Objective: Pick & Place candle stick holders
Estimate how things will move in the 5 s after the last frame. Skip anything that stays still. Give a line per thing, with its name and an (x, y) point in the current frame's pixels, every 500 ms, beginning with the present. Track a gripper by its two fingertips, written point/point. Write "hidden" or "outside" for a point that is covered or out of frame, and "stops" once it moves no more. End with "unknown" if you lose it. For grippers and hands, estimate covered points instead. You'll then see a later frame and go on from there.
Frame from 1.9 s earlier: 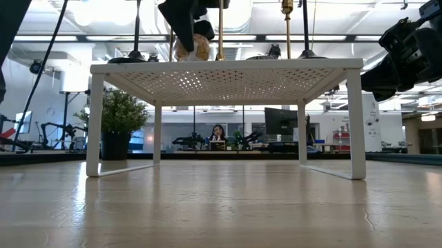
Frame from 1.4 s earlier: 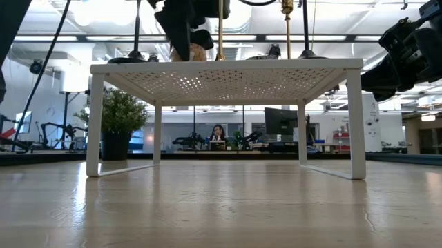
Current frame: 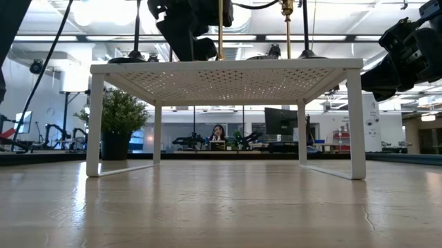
robot's left gripper: (202, 84)/(188, 71) (200, 84)/(187, 72) (200, 84)/(188, 72) (199, 84)/(186, 70) (198, 79)/(185, 65) (203, 67)/(190, 51) (206, 61)/(194, 45) (208, 54)/(194, 38) (214, 38)/(202, 24) (219, 24)/(209, 13) outside

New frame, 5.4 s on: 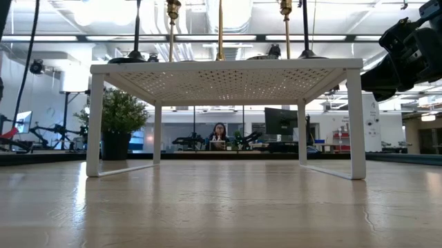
robot's left gripper: outside outside outside outside outside outside (100, 27)/(100, 27) (106, 54)/(106, 54) (112, 77)/(112, 77) (115, 72)/(115, 72) (106, 62)/(106, 62)

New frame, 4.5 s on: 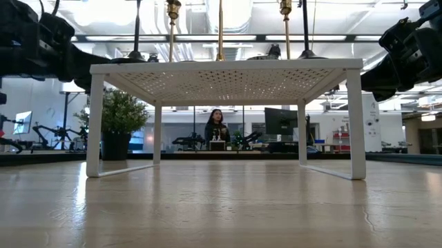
robot's left gripper: (115, 72)/(115, 72) (106, 62)/(106, 62) stops
robot's right gripper: (347, 85)/(347, 85) (347, 85)/(347, 85) (347, 85)/(347, 85) (347, 85)/(347, 85) (341, 71)/(341, 71) (365, 44)/(365, 44) (359, 53)/(359, 53) stops

